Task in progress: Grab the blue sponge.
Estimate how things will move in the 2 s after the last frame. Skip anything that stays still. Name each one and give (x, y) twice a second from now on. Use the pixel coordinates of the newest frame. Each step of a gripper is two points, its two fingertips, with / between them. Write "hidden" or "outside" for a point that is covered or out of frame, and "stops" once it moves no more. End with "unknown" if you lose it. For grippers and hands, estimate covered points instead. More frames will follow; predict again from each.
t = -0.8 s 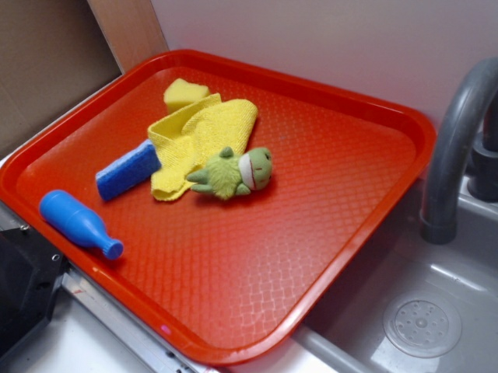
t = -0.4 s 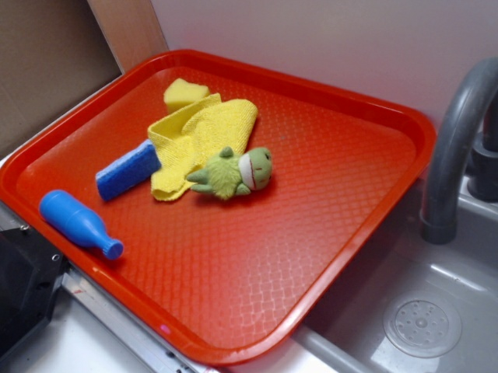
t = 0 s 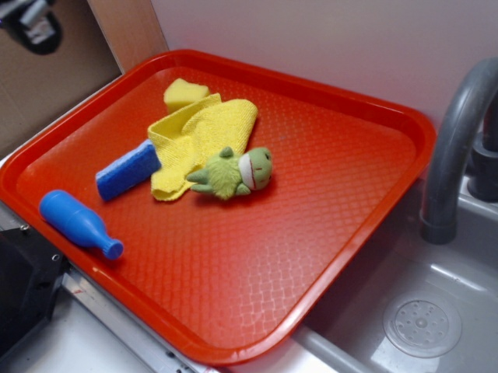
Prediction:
robot's right gripper: (17, 13)/(50, 32) (86, 77)/(115, 104) (107, 134)/(130, 162) (140, 169)/(156, 197) (141, 169)/(154, 191)

